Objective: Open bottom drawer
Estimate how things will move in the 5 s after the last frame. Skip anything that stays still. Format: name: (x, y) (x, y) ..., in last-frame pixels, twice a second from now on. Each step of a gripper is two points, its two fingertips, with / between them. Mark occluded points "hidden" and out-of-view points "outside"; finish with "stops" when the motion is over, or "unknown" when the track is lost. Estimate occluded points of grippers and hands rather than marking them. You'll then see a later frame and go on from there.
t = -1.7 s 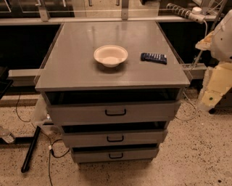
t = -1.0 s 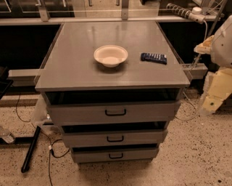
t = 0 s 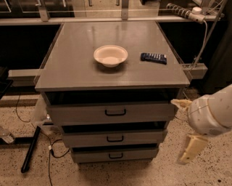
robot gripper with yellow fingers: (171, 101)/(182, 162) (169, 107)/(177, 164) (167, 112)/(172, 166) (165, 118)/(167, 168) (164, 126)/(164, 170) (163, 130)/(161, 171) (160, 131)/(159, 171) (156, 134)/(156, 173) (153, 140)/(154, 177) (151, 143)/(153, 179) (148, 146)/(151, 181)

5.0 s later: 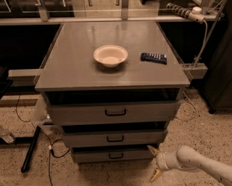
gray drawer with black handle: (115, 154) (115, 154) (115, 154) (115, 154) (115, 154) (115, 154) (115, 154) (115, 154) (115, 156) (116, 160) (116, 161)
robot gripper with yellow fingers: (148, 146)/(151, 181) (144, 146)/(147, 180) (142, 146)/(145, 178) (141, 145)/(142, 176) (142, 145)/(140, 174) (142, 145)/(137, 170) (142, 145)/(136, 168) (141, 145)/(135, 163) (136, 149)/(135, 157) (144, 161)/(144, 166) (146, 167)/(147, 170)

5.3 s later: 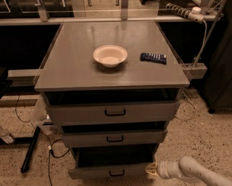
robot gripper with yellow fingers: (146, 168)/(146, 171) (146, 164)/(145, 176) (149, 156)/(148, 185) (149, 154)/(148, 185) (146, 157)/(147, 185) (146, 157)/(143, 185) (145, 158)/(141, 179) (143, 165)/(142, 175) (144, 168)/(142, 177) stops

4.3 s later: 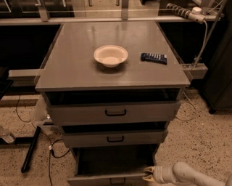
robot gripper with yellow fingers: (144, 170)/(142, 178) (144, 169)/(143, 178) (144, 169)/(143, 177) (144, 169)/(143, 177) (145, 169)/(143, 178) (145, 168)/(143, 178) (146, 170)/(145, 179) (148, 177)/(147, 182) (149, 179)/(149, 183) (149, 179)/(149, 182) (150, 176)/(149, 184)

